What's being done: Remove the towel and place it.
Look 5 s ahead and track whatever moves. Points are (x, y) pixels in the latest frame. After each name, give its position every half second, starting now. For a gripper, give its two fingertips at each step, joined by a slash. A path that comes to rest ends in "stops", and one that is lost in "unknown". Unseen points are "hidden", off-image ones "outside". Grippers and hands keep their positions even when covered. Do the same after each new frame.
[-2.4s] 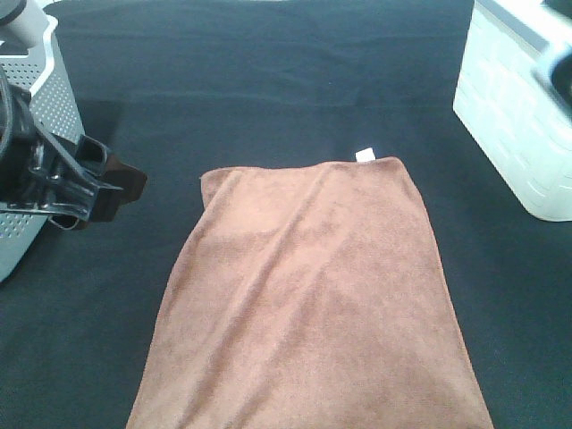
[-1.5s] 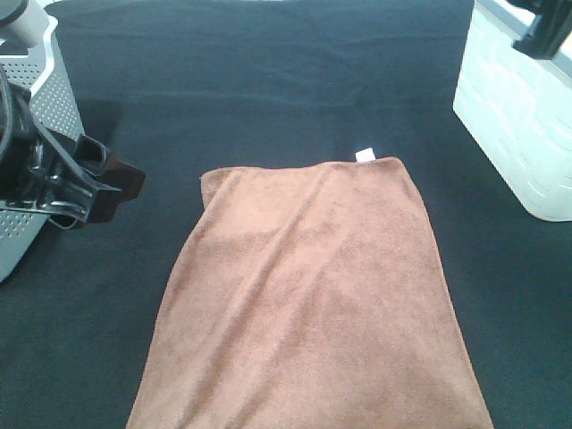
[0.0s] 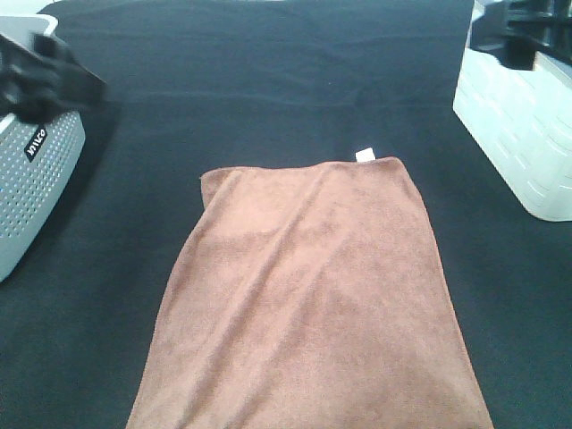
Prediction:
left gripper: (105, 86)/(97, 104) (97, 63)/(91, 78) (126, 96)/(103, 111) (160, 122)/(130, 140) (183, 160)/(152, 177) (216, 174)/(187, 191) (227, 173)/(199, 190) (225, 174)/(198, 189) (220, 177)/(201, 187) (203, 183)/(199, 188) (194, 164)/(190, 170)
right gripper: (473, 46)/(517, 68) (428, 54)/(491, 53) (386, 71)/(442, 79) (376, 84)/(426, 95) (378, 115)/(426, 120) (378, 124)/(424, 127) (377, 147)/(420, 146) (378, 164)/(408, 162) (382, 170)/(400, 168) (393, 170)/(399, 168) (396, 160)/(402, 159)

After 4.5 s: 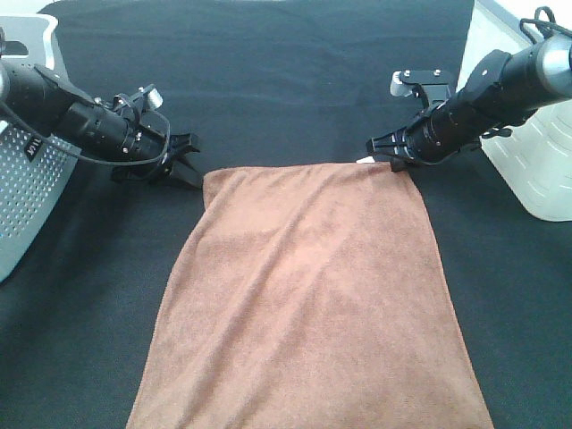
brown towel: (311, 306) (312, 305) (313, 305) (314, 305) (314, 305) (314, 305) (314, 301) (307, 285) (303, 277) stops
left gripper: (202, 183)/(199, 188) (194, 162)/(189, 168) (208, 156)/(191, 169) (224, 151)/(194, 171) (248, 164)/(215, 186) (239, 180)/(230, 184) (237, 168)/(231, 172) (219, 124)/(213, 132) (214, 106)/(209, 111) stops
right gripper: (394, 170)/(399, 168) (397, 159)/(402, 158) (396, 157)/(402, 156) (396, 156)/(401, 155) (396, 156)/(401, 155) (396, 156)/(401, 155) (396, 148)/(401, 147) (391, 103)/(397, 104) (379, 88)/(385, 90) (378, 97)/(384, 98) (377, 106)/(383, 107)

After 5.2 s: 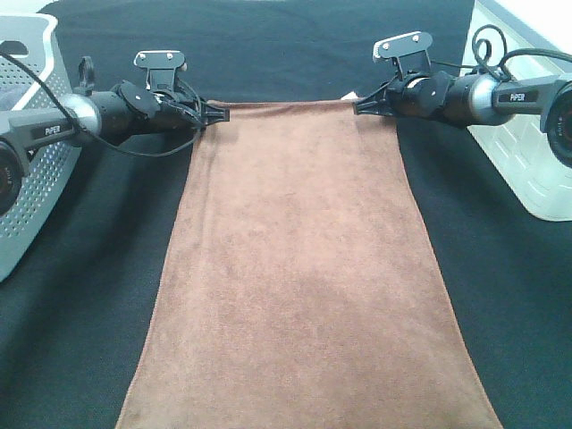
left gripper: (213, 110)/(207, 116) (217, 108)/(208, 126) (210, 100)/(200, 113) (200, 62)/(177, 67) (151, 52)/(87, 44) (105, 52)/(32, 41) outside outside outside outside outside
right gripper: (376, 110)/(382, 111) (373, 112)/(390, 116) (374, 97)/(391, 99) (374, 25)/(397, 32) (398, 7)/(429, 0) outside outside outside outside outside outside

